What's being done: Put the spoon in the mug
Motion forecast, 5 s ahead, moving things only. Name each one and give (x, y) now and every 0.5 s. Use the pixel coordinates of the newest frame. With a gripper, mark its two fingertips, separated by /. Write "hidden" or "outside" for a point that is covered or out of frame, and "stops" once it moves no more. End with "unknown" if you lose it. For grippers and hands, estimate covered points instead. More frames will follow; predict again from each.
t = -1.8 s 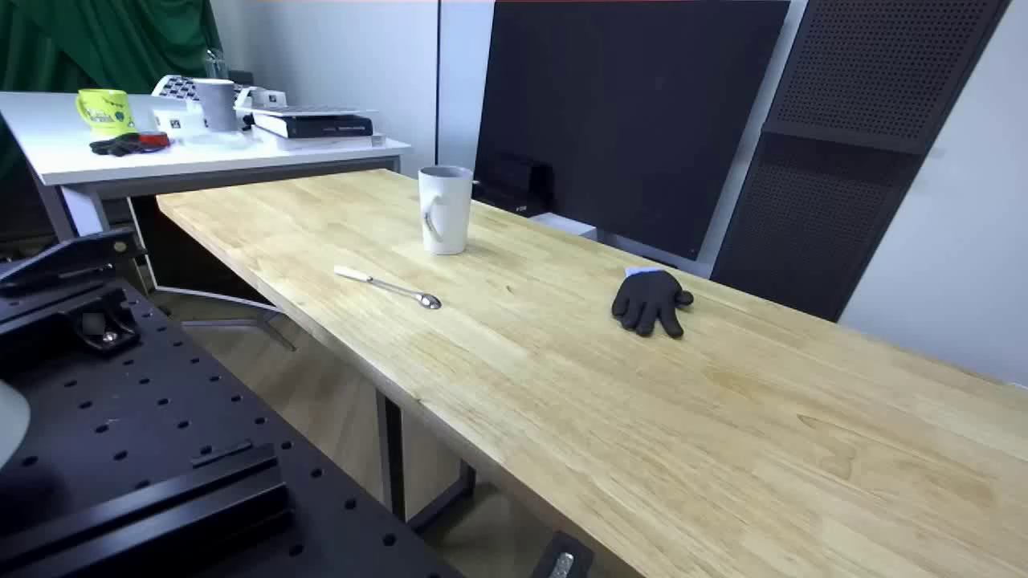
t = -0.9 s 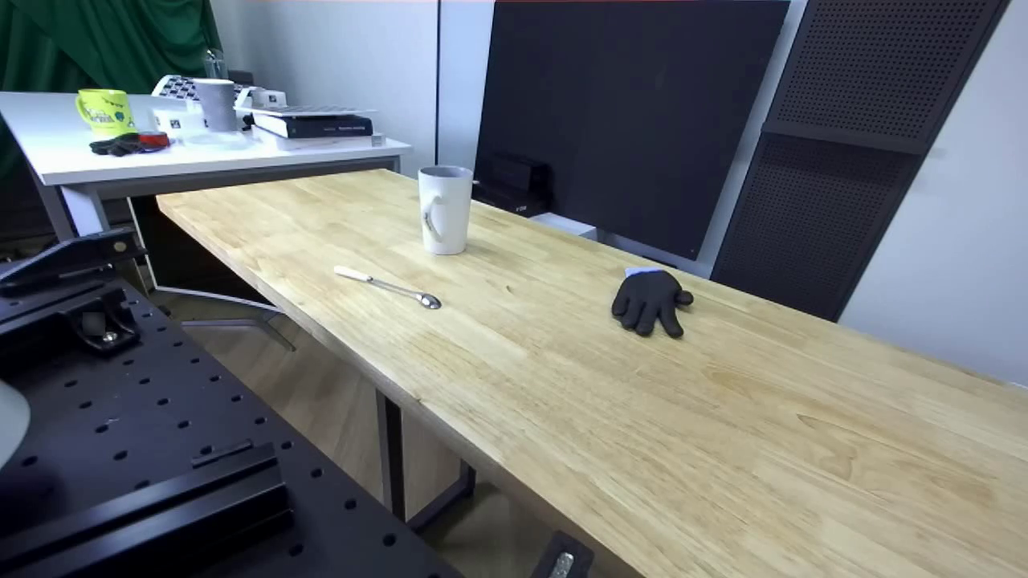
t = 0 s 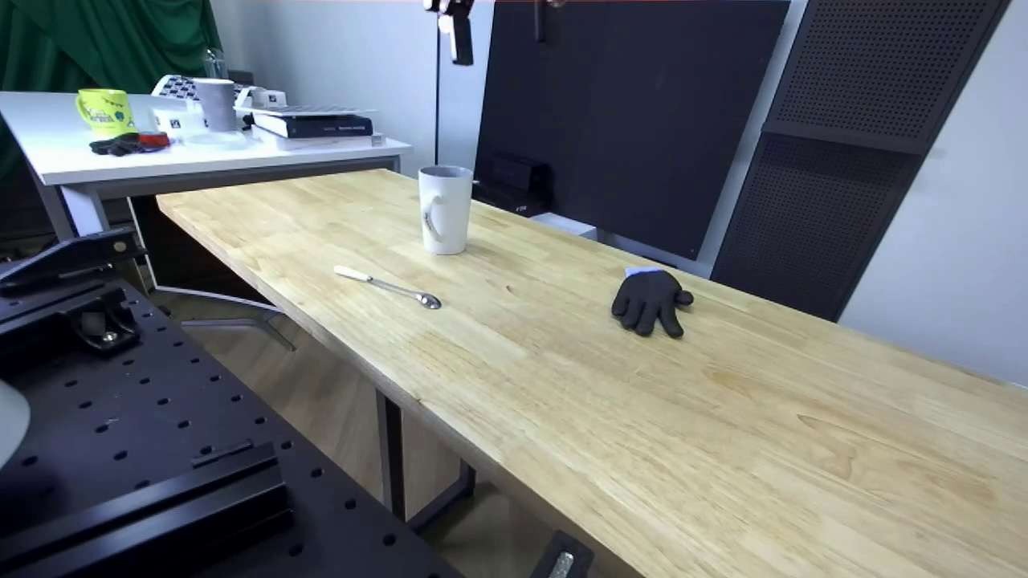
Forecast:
gripper: (540, 47)/(464, 66) (418, 109)/(391, 122) (304, 150)/(305, 140) (333, 154)/(338, 136) (351, 163)/(359, 145) (352, 164)/(360, 146) (364, 193)/(383, 183) (361, 212)/(384, 196) (352, 247)/(379, 229) (343, 265)/(371, 244) (343, 278)/(371, 255)

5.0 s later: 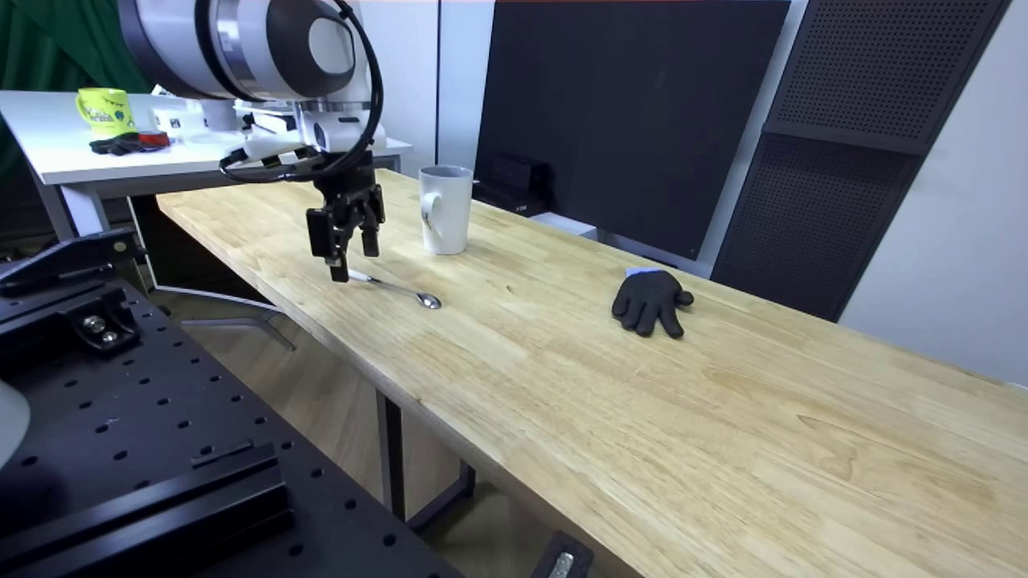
white-handled metal spoon: (387, 286) (392, 284) (406, 277) (414, 226) (422, 167) (429, 113) (428, 115) (420, 125) (414, 137) (416, 151) (430, 177)
gripper: (343, 278)/(371, 255) (360, 278)/(373, 266) (372, 273)/(376, 270) (383, 236)/(387, 234) (397, 162)/(399, 162) (394, 103)/(396, 103) (395, 97)/(397, 96) (394, 111)/(397, 109) (388, 120)/(391, 118) (394, 134)/(398, 133) (391, 140)/(403, 135)

